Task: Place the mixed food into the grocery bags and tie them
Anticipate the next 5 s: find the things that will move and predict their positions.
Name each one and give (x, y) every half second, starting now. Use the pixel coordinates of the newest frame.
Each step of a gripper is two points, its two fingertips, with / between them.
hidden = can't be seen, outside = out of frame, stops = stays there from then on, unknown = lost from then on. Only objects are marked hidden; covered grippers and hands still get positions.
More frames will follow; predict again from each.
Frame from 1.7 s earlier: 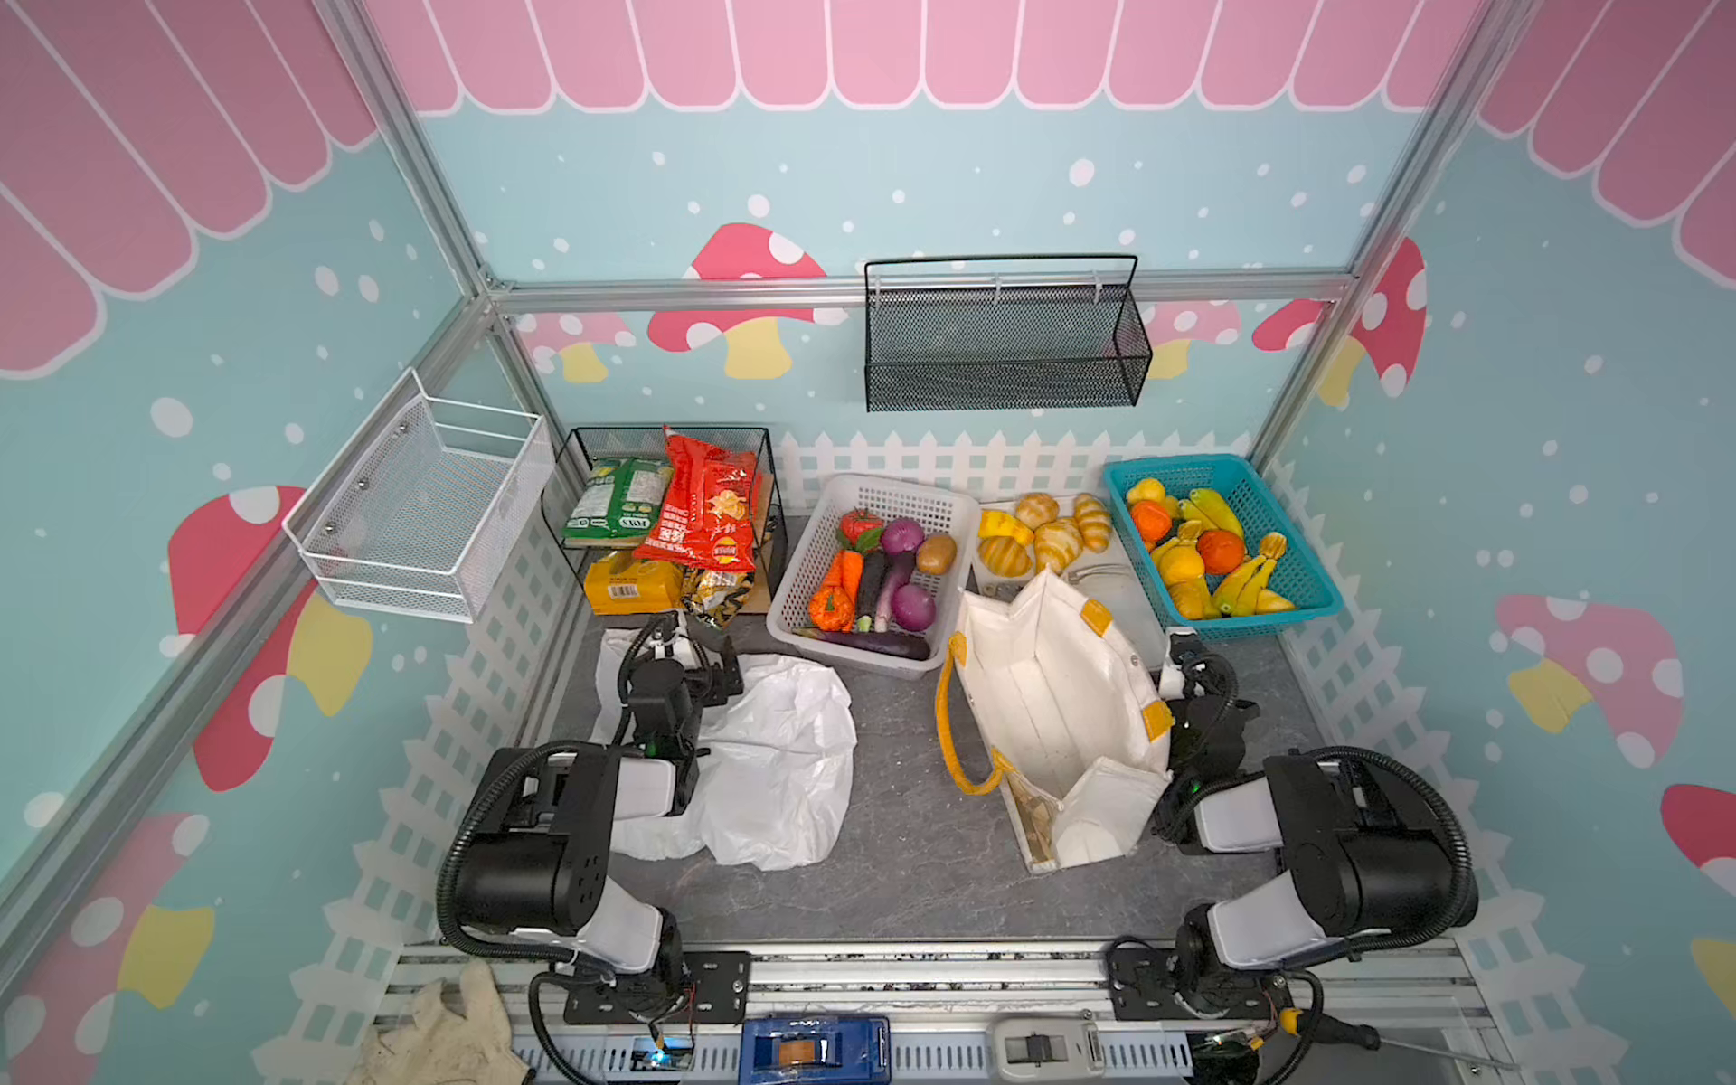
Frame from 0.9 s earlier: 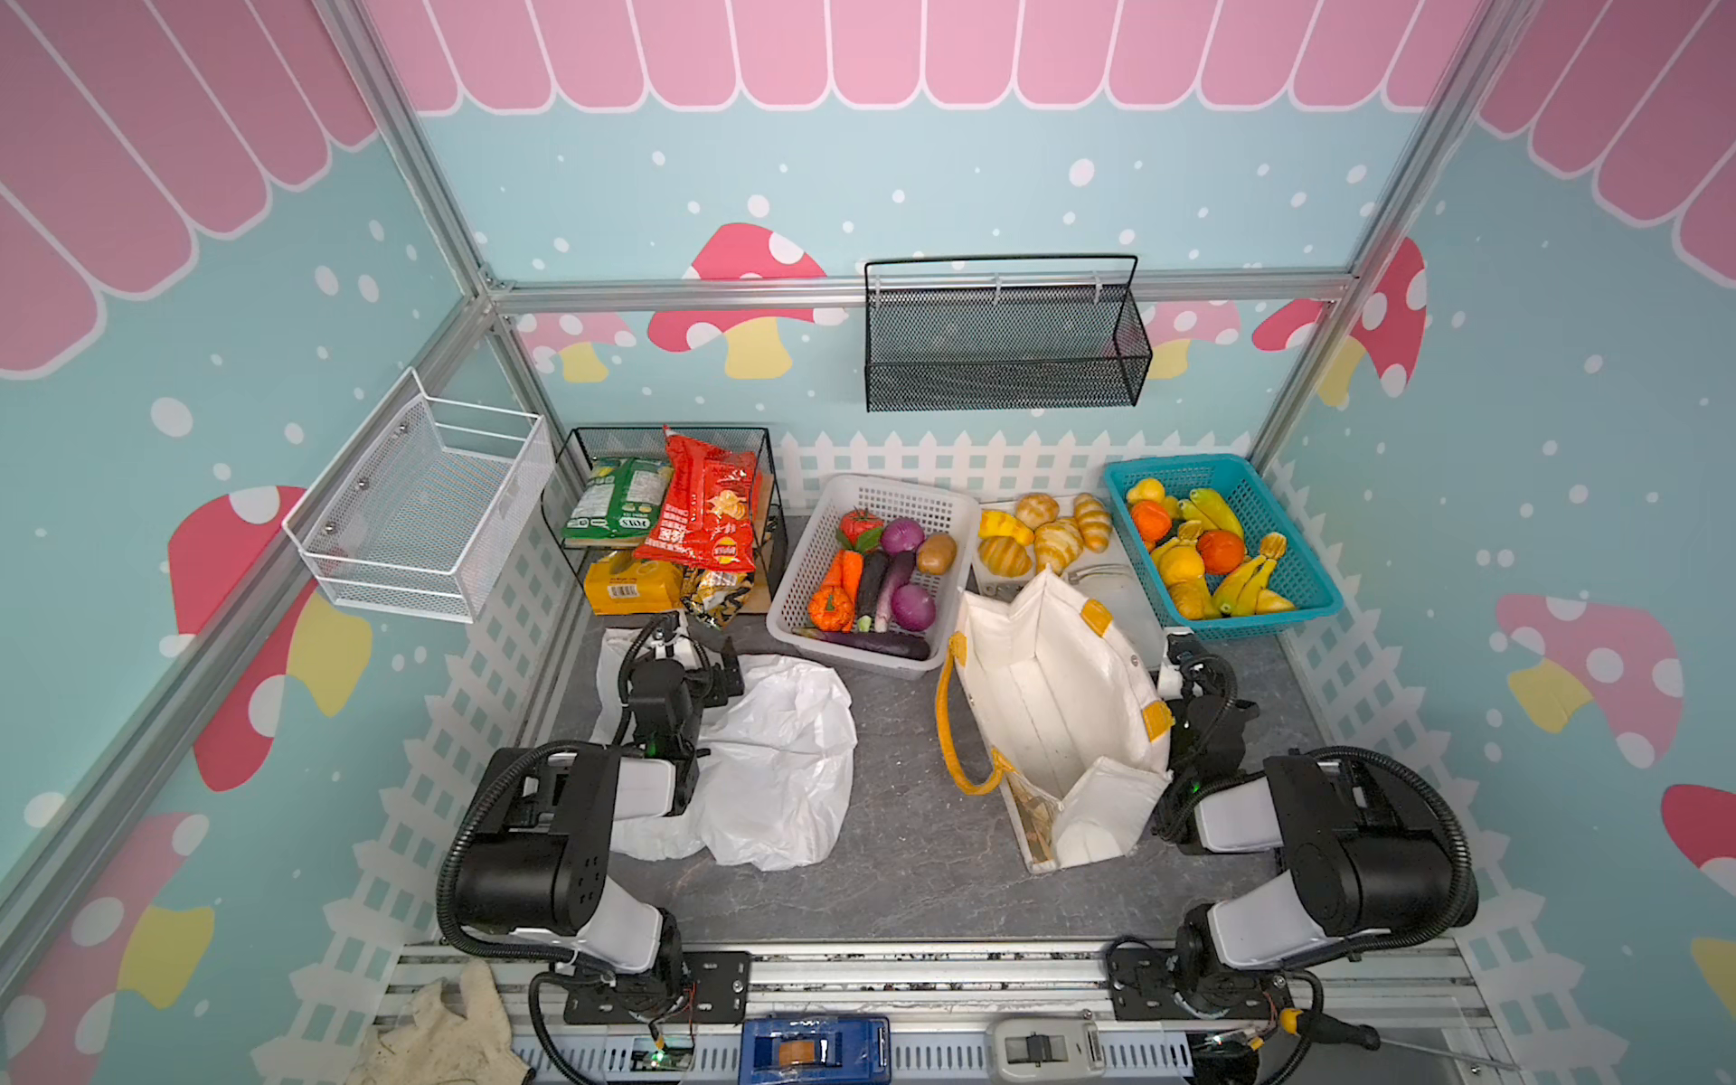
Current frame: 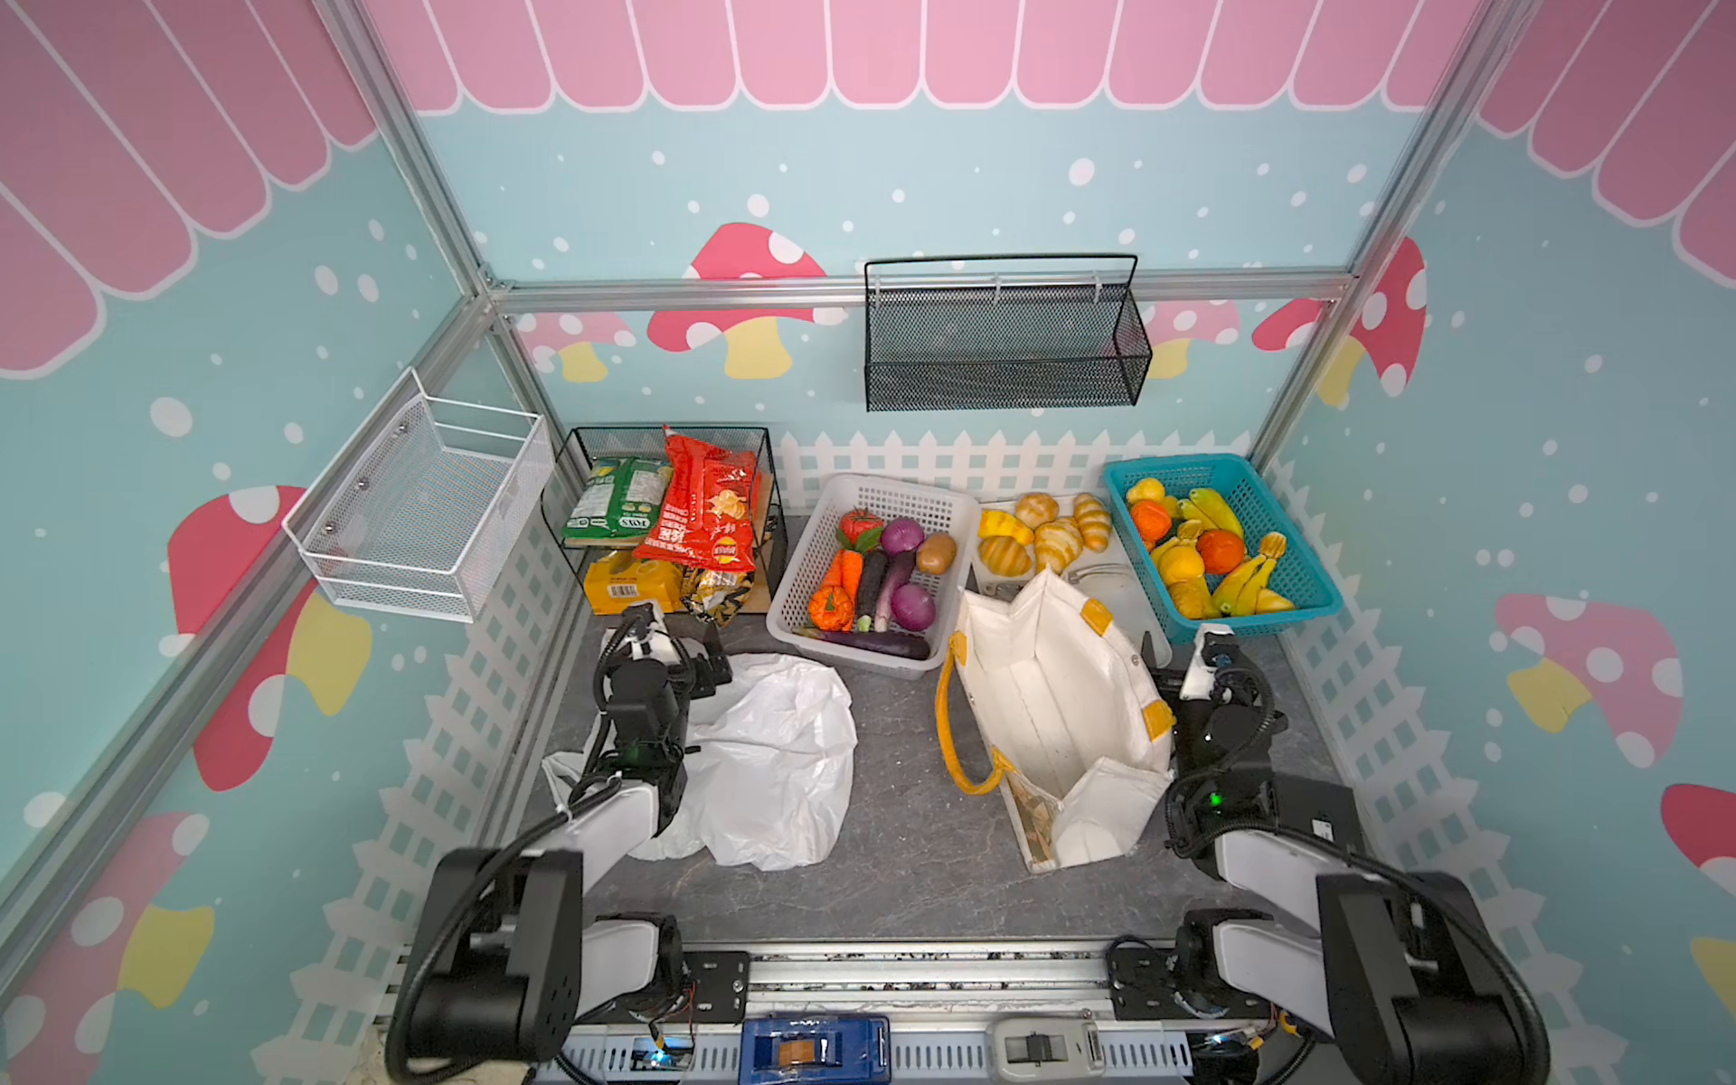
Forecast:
white plastic bag: (721, 754) (745, 760) (773, 767) (816, 791) (806, 795) (808, 790) (766, 767) (682, 742) stops
canvas tote with yellow handles: (1058, 716) (1058, 716) (1058, 716) (1058, 716) (1058, 716) (1058, 716) (1058, 716) (1057, 716) (1048, 709) (1019, 678) (1015, 678)
robot's left gripper: (644, 638)/(712, 625) (699, 650)/(751, 621) (821, 740)/(877, 731) (781, 683)/(842, 670) (663, 797)/(724, 750) (689, 807)/(718, 781) (682, 730)/(684, 728) (542, 731)/(577, 663) (694, 631)/(746, 600) (673, 574)/(732, 548) (620, 562)/(675, 524)
robot's right gripper: (1148, 636)/(1223, 643) (1105, 594)/(1170, 590) (1055, 607)/(1118, 591) (1053, 613)/(1114, 593) (1039, 617)/(1097, 593) (1039, 621)/(1096, 595) (1042, 608)/(1101, 586) (1057, 611)/(1123, 592) (1082, 616)/(1086, 615) (1046, 590)/(1048, 590) (1040, 593)/(1042, 592)

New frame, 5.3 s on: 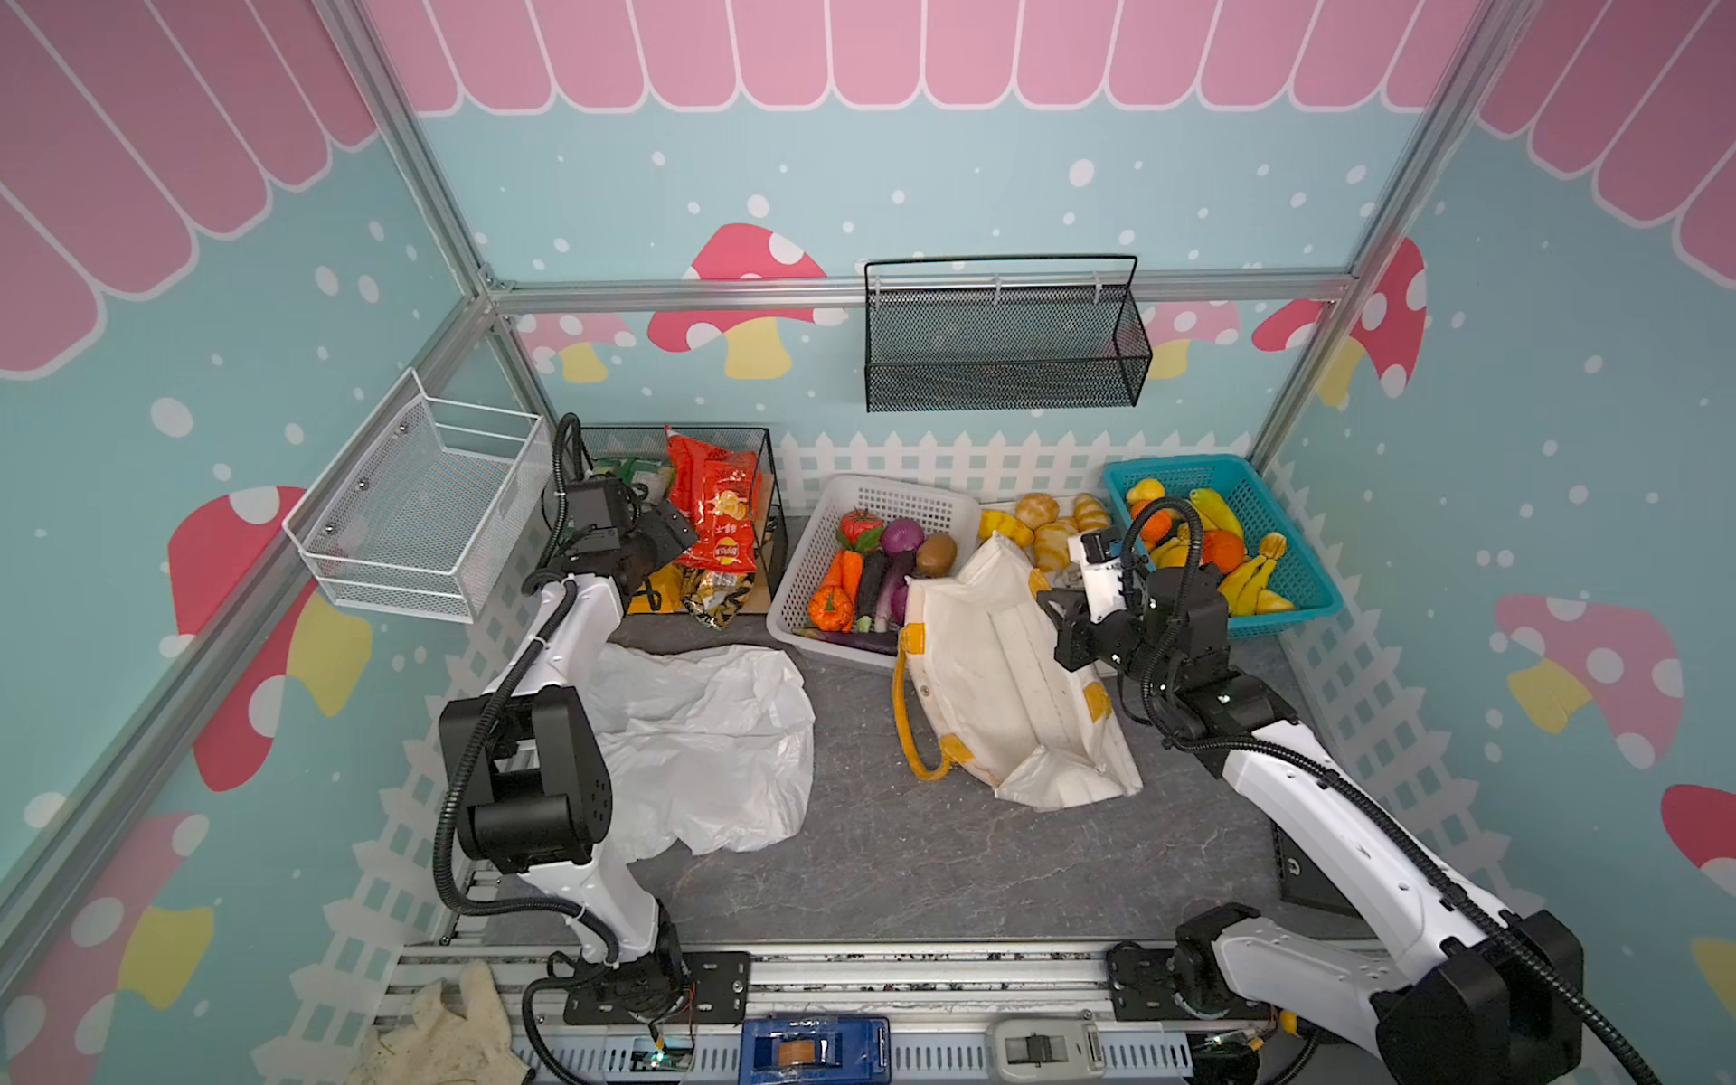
red chip bag: (711, 505) (713, 505) (705, 502) (728, 484) (905, 563) (1002, 683) (1006, 669) (1023, 674) (1035, 688) stops
robot's left gripper: (631, 557)/(682, 519) (651, 540)/(679, 516) (660, 528)/(667, 522) (649, 475)/(650, 474) (870, 586)/(872, 586) (963, 646)/(964, 646) (978, 632)/(979, 632) (1005, 639)/(1021, 641) (859, 568)/(905, 566) (683, 620)/(731, 593) (697, 601)/(741, 587)
robot's right gripper: (1039, 595)/(1041, 594) (1038, 596)/(1039, 595) (1037, 597)/(1039, 596) (1046, 597)/(1048, 596) (1068, 591)/(1070, 591) (1057, 604)/(1058, 604) stops

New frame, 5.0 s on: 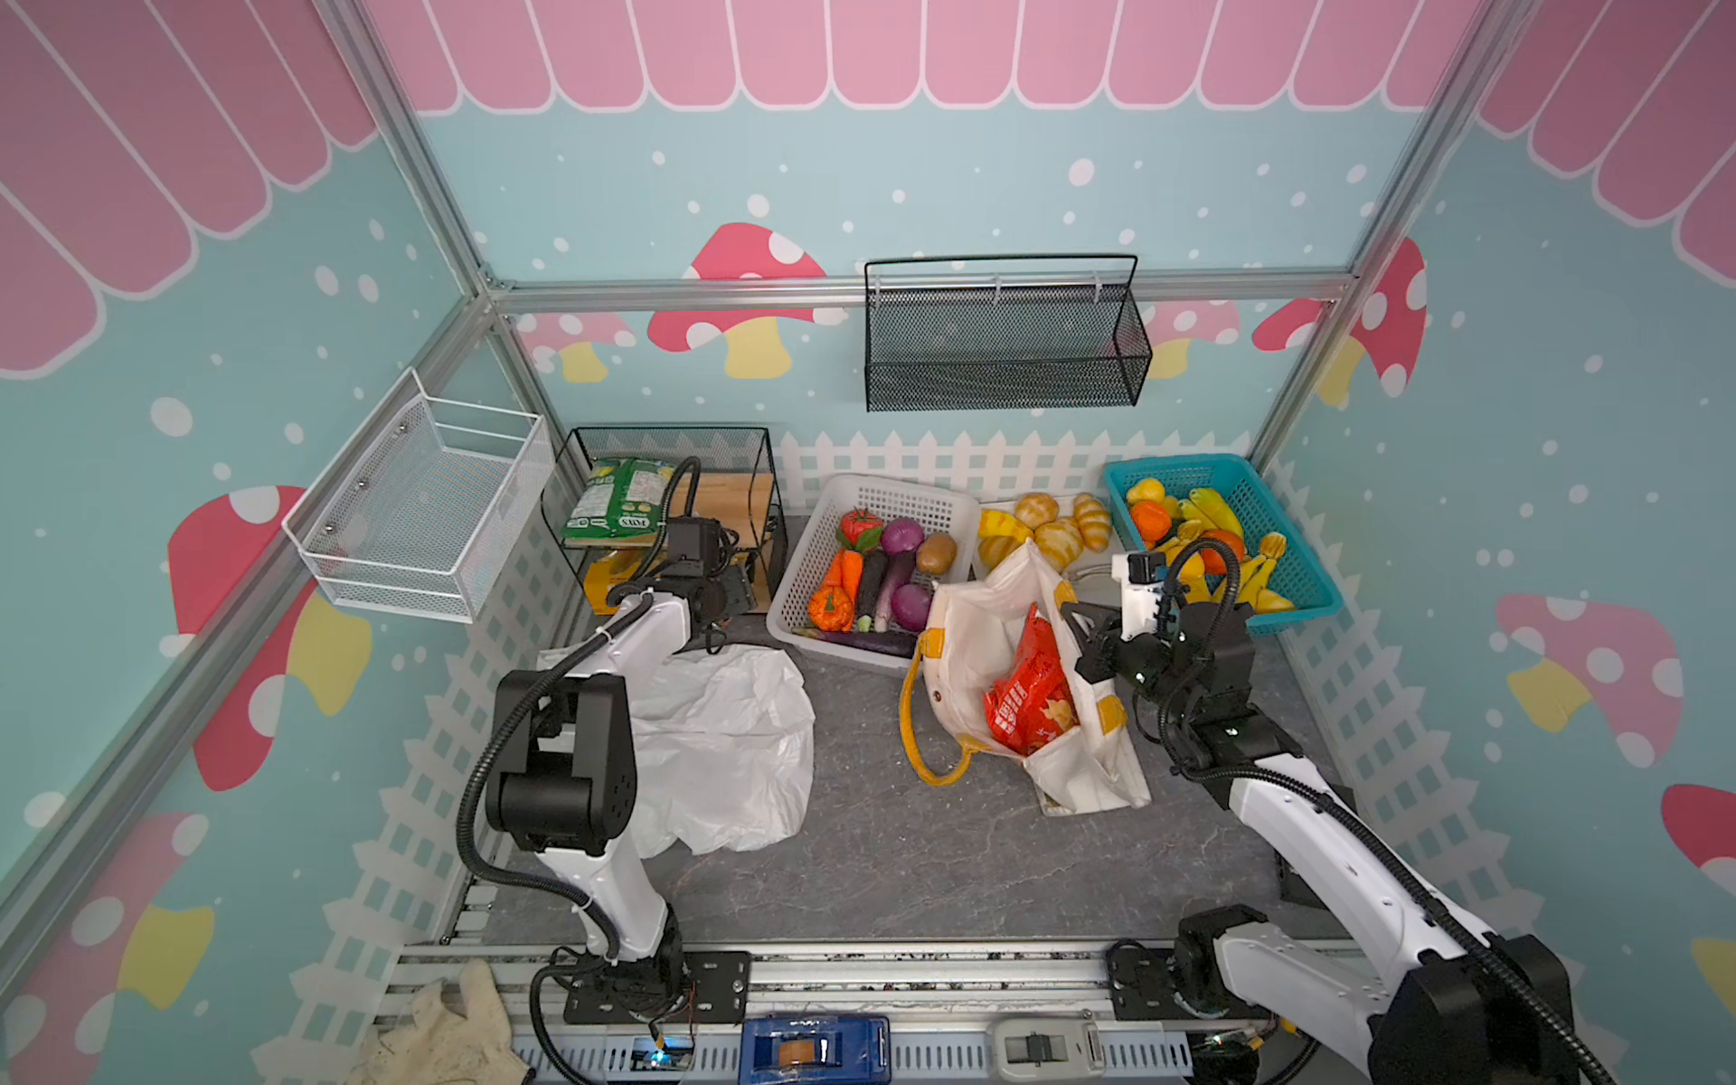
black and yellow snack bag: (716, 583) hidden hidden hidden (807, 624) (935, 680) (1019, 670) (1043, 684) (1031, 680) (1008, 666) (996, 665)
robot's left gripper: (697, 601)/(741, 587) (718, 600)/(730, 597) (714, 577)/(714, 577) (686, 584)/(687, 584) (730, 627)/(731, 627) (920, 621)/(921, 621) (997, 589)/(998, 590) (1019, 622)/(1020, 622) (1052, 659)/(1060, 666) (944, 651)/(996, 687) (914, 713)/(944, 715)

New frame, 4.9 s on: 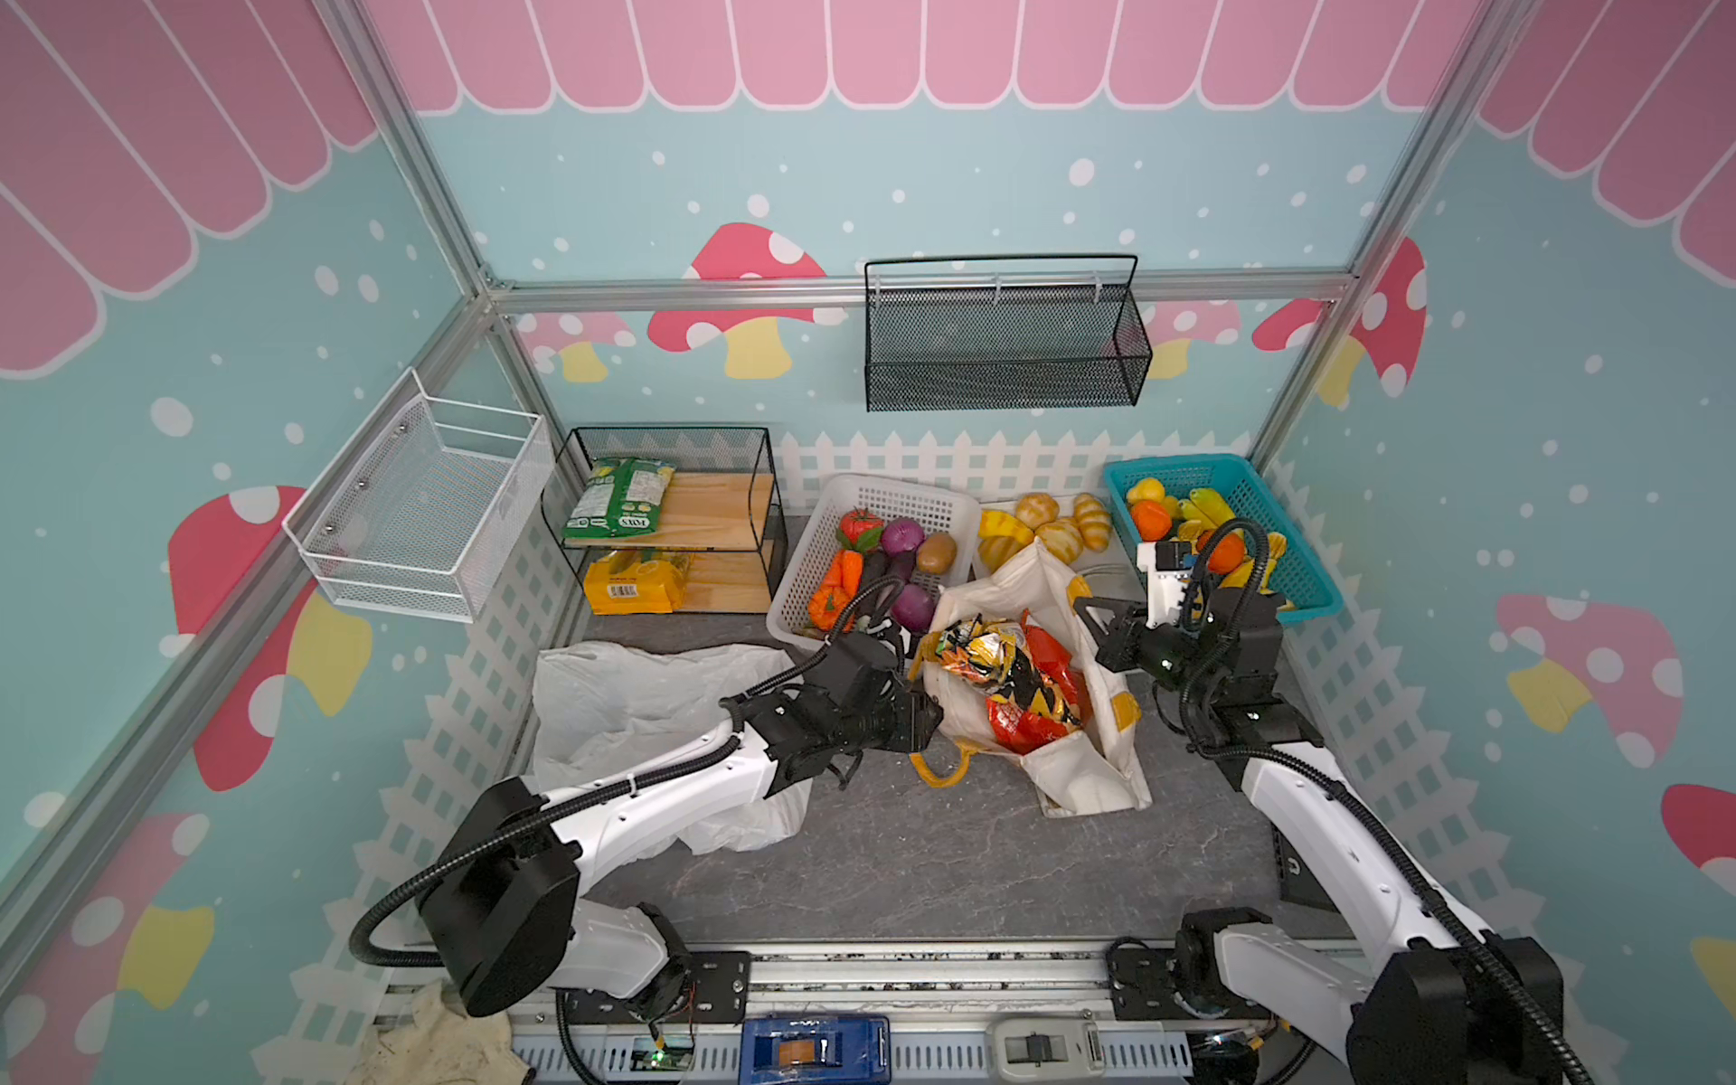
canvas tote with yellow handles: (1036, 684) (1039, 691) (1047, 704) stops
red chip bag: (1033, 692) (1031, 701) (1022, 728) (1022, 729) (1023, 727) (1023, 725) (1023, 718) stops
robot's left gripper: (908, 710)/(941, 713) (983, 704)/(984, 704) (961, 683)/(962, 682) (966, 690)/(967, 689) (967, 689)/(968, 688) (968, 684)/(970, 684) (964, 681)/(965, 680) (966, 681)/(967, 680) stops
robot's right gripper: (1078, 601)/(1079, 601) (1109, 604)/(1110, 604) (1141, 617)/(1143, 617) (1106, 634)/(1136, 630) (1037, 602)/(1076, 578) (1016, 664)/(1033, 655) (1019, 678)/(1054, 659) (1009, 655)/(1029, 645) (1024, 624)/(1044, 616) (995, 609)/(1031, 591) (1095, 606)/(1147, 598)

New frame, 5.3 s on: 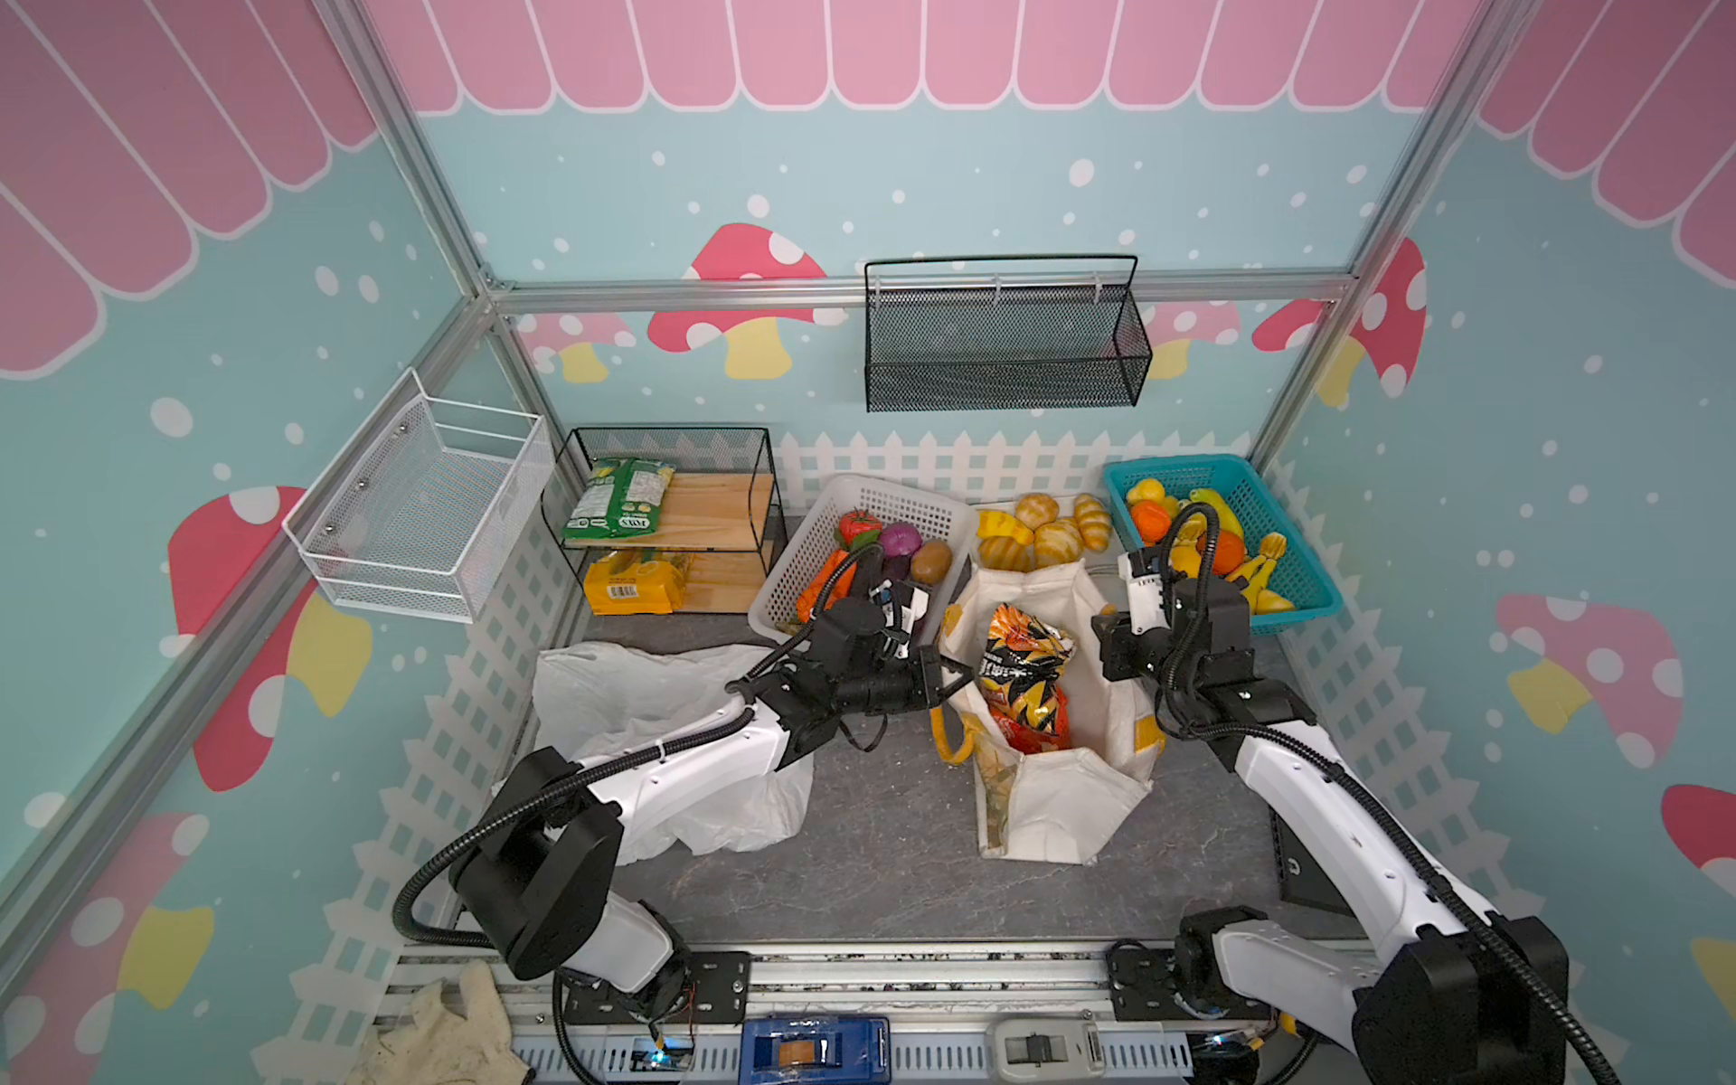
white plastic bag: (673, 749) (673, 749) (673, 749) (673, 749) (673, 749) (678, 749) (702, 742) (770, 675) (801, 610) (798, 641) (790, 685)
canvas tote with yellow handles: (1047, 711) (1033, 681) stops
black and yellow snack bag: (1023, 665) (998, 646) stops
robot's left gripper: (969, 673)/(970, 673) (959, 661)/(959, 661) (966, 653)/(984, 650) (876, 619)/(922, 619) (640, 729)/(687, 685) (642, 786)/(678, 750) (699, 752)/(699, 752) (789, 628)/(790, 628) (839, 589)/(840, 590) (789, 619)/(789, 620) (783, 620)/(783, 622)
robot's right gripper: (1093, 621)/(1105, 619) (1063, 588)/(1069, 586) (1054, 568)/(1070, 564) (1044, 559)/(1095, 542) (1004, 597)/(1055, 568) (1000, 599)/(1050, 567) (1000, 598)/(1051, 566) (1006, 578)/(1060, 546) (1044, 513)/(1106, 479) (974, 514)/(1015, 465) (958, 518)/(995, 465)

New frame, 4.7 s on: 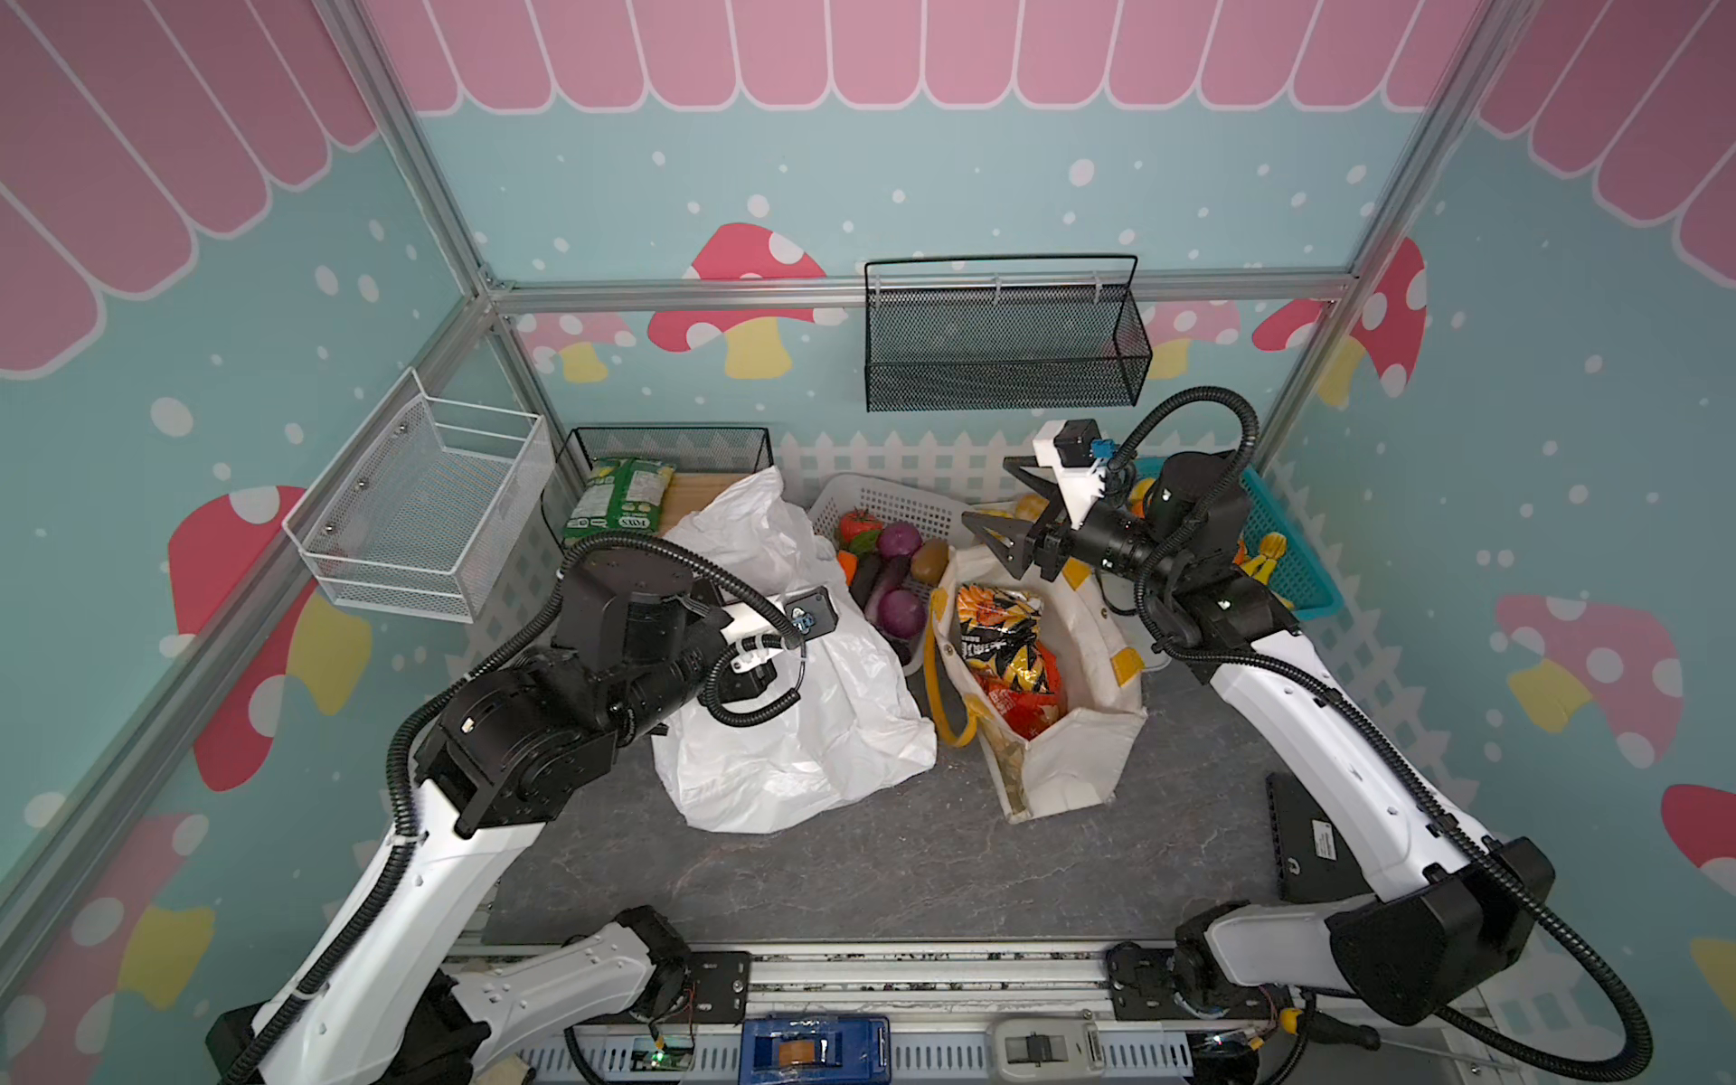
white plastic bag: (778, 659) (796, 698) (817, 735) (817, 727) (803, 688) (793, 667) (785, 659) (775, 653) (753, 665) (736, 673) (730, 673)
robot's left gripper: (776, 601)/(777, 602) (802, 656)/(802, 657) (823, 683)/(823, 684) (806, 674)/(806, 675) (748, 623)/(789, 659) (759, 665)/(806, 665) (778, 719)/(817, 709) (697, 644)/(734, 619) (644, 655)/(695, 625) (760, 635)/(838, 647) (788, 625)/(824, 642)
robot's right gripper: (965, 515)/(1003, 465) (938, 544)/(965, 484) (864, 585)/(869, 519) (858, 598)/(858, 596) (895, 559)/(896, 557) (853, 585)/(854, 584) (845, 575)/(846, 574) (814, 614)/(814, 612) (850, 652)/(864, 629) (962, 600)/(1005, 562) (990, 607)/(1040, 572)

